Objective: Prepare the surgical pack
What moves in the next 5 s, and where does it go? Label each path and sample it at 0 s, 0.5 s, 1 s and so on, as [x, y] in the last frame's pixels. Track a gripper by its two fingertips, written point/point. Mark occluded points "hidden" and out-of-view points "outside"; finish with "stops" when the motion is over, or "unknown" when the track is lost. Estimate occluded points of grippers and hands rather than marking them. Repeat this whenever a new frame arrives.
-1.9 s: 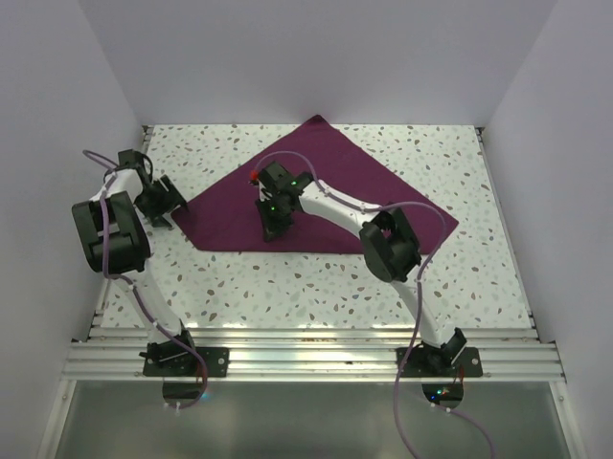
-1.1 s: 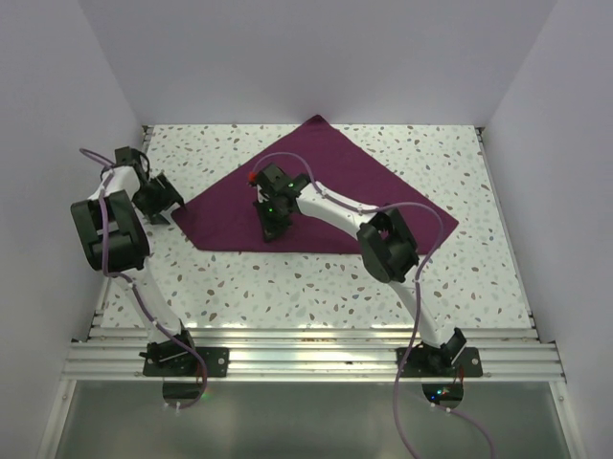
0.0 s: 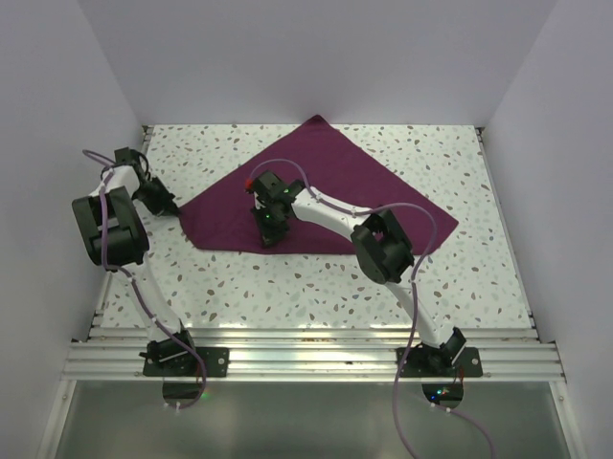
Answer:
purple cloth: [317, 200] [320, 199] [330, 199] [339, 199] stops
robot's left gripper: [181, 213]/[181, 213] [199, 187]/[199, 187] [245, 178]/[245, 178] [296, 171]/[296, 171] [332, 190]/[332, 190] [339, 198]/[339, 198] [344, 202]/[344, 202] [345, 205]/[345, 205] [346, 207]/[346, 207] [341, 201]/[353, 194] [287, 206]/[287, 206]
robot's right gripper: [264, 246]/[264, 246] [266, 244]/[266, 244] [374, 206]/[374, 206] [385, 237]/[385, 237] [384, 237]/[384, 237] [384, 237]/[384, 237] [384, 237]/[384, 237] [383, 237]/[383, 237] [383, 237]/[383, 237] [382, 236]/[382, 236] [350, 206]/[357, 207]

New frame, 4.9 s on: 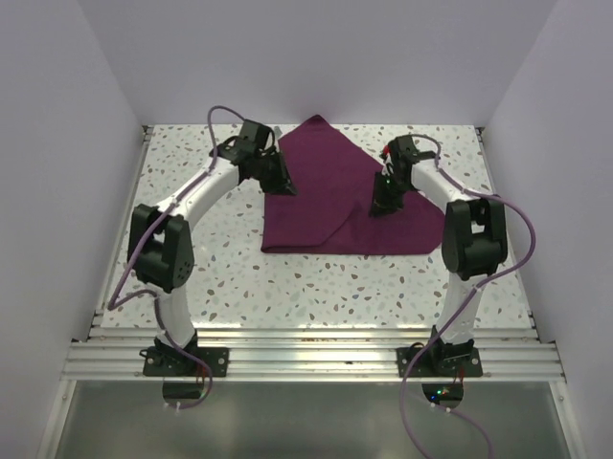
robot's left gripper: [297, 194]/[297, 194] [277, 215]/[279, 215] [269, 217]/[271, 217] [265, 218]/[268, 217] [270, 235]/[272, 234] [266, 257]/[267, 256] [272, 223]/[273, 223] [275, 249]/[275, 249] [272, 235]/[274, 234] stops
robot's right gripper: [370, 215]/[374, 216] [338, 203]/[353, 207] [343, 210]/[357, 214] [349, 209]/[349, 209] [351, 204]/[351, 204] [353, 210]/[353, 210] [355, 211]/[356, 211] [356, 209]/[375, 213] [426, 195]/[451, 207] [444, 216]/[461, 227] [443, 217]/[448, 220]

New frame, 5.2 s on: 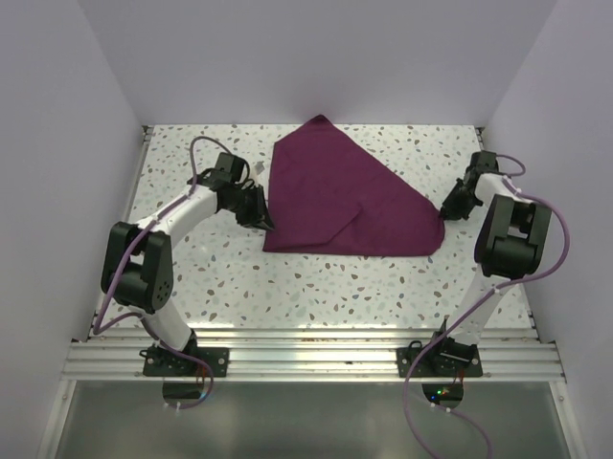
purple cloth: [341, 200] [331, 197] [314, 191] [313, 192] stops
robot's left gripper: [271, 228]/[273, 227] [274, 214]/[282, 211] [274, 223]/[280, 221] [267, 232]/[275, 229] [245, 225]/[254, 221] [241, 228]/[251, 223] [230, 228]/[243, 220] [246, 221]/[256, 212] [254, 218]/[258, 214] [258, 215]/[258, 215] [249, 215]/[256, 210]
robot's right gripper: [441, 216]/[442, 217] [406, 181]/[408, 182] [329, 151]/[330, 152] [291, 172]/[293, 172] [278, 180]/[280, 180] [270, 191]/[271, 191] [261, 191]/[282, 192] [326, 197]/[331, 198] [312, 222]/[312, 222] [322, 253]/[322, 253] [340, 239]/[340, 239]

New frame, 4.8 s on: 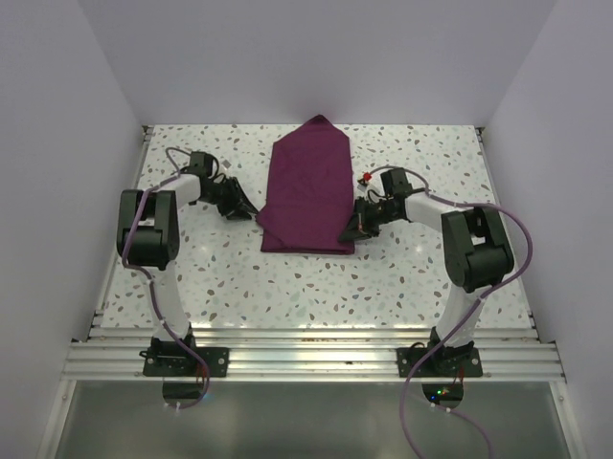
robot's left gripper: [252, 216]/[257, 212] [254, 194]/[257, 191] [274, 176]/[278, 172] [282, 190]/[284, 188] [280, 183]/[283, 180] [295, 192]/[297, 190] [273, 188]/[274, 186] [261, 174]/[268, 168] [265, 152]/[273, 144] [273, 148]/[280, 141] [276, 147]/[276, 147]
robot's right gripper: [339, 240]/[339, 240] [347, 252]/[347, 252] [346, 200]/[346, 200] [337, 195]/[337, 195] [338, 187]/[338, 187] [337, 181]/[337, 181] [350, 191]/[350, 191] [357, 171]/[368, 178] [340, 144]/[353, 153] [336, 144]/[345, 150] [338, 148]/[338, 149]

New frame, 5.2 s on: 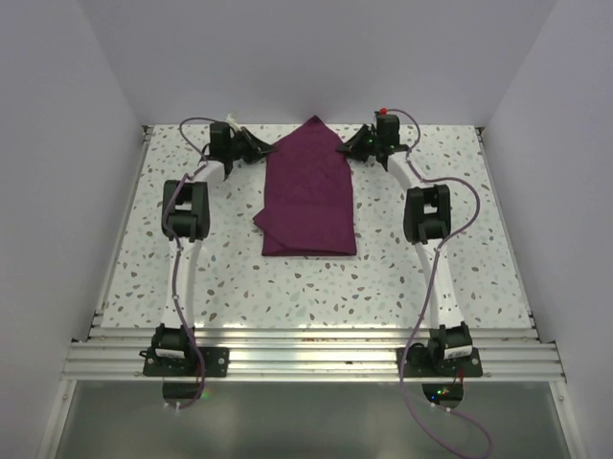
purple cloth: [307, 195] [307, 205] [307, 216] [309, 230] [310, 231] [310, 231] [310, 231] [310, 231] [311, 235] [312, 244] [312, 244]
robot's left gripper: [274, 148]/[274, 148] [266, 141]/[266, 141] [264, 183]/[264, 183] [268, 229]/[268, 229] [260, 234]/[272, 229] [251, 222]/[264, 219] [248, 237]/[260, 233] [249, 231]/[259, 227] [242, 220]/[253, 215] [241, 231]/[251, 227] [246, 238]/[257, 233]
robot's right gripper: [337, 151]/[337, 151] [339, 141]/[339, 141] [348, 192]/[348, 192] [351, 220]/[351, 221] [343, 210]/[362, 218] [301, 181]/[319, 182] [301, 195]/[312, 197] [303, 197]/[304, 197] [306, 240]/[310, 239] [326, 243]/[350, 239] [357, 232]/[373, 236]

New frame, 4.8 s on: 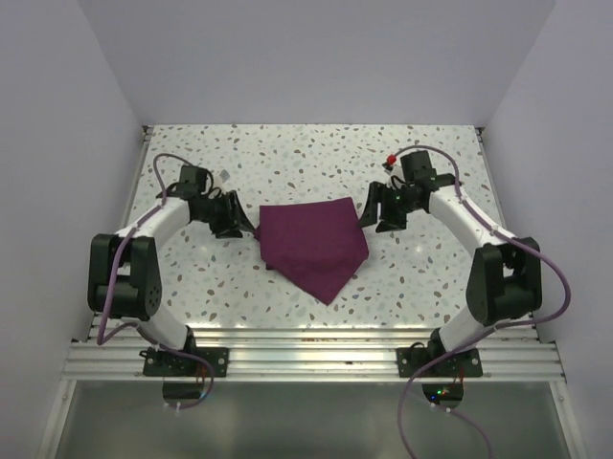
purple cloth: [312, 244] [312, 245] [309, 249] [304, 251] [300, 249] [297, 240] [295, 235] stops
robot's left gripper: [243, 235]/[254, 230] [258, 246]/[263, 243] [258, 253]/[258, 253] [253, 272]/[255, 271] [233, 234]/[241, 231] [246, 237]/[258, 235] [280, 240]/[297, 244] [298, 254]/[314, 262] [295, 253]/[305, 258] [300, 254]/[300, 254] [307, 252]/[307, 252]
robot's right gripper: [358, 226]/[374, 230] [356, 246]/[359, 247] [353, 254]/[358, 256] [354, 251]/[368, 255] [358, 268]/[361, 270] [341, 250]/[344, 251] [341, 206]/[365, 217] [376, 241]/[402, 254] [373, 249]/[399, 263] [360, 252]/[383, 265] [332, 229]/[335, 232]

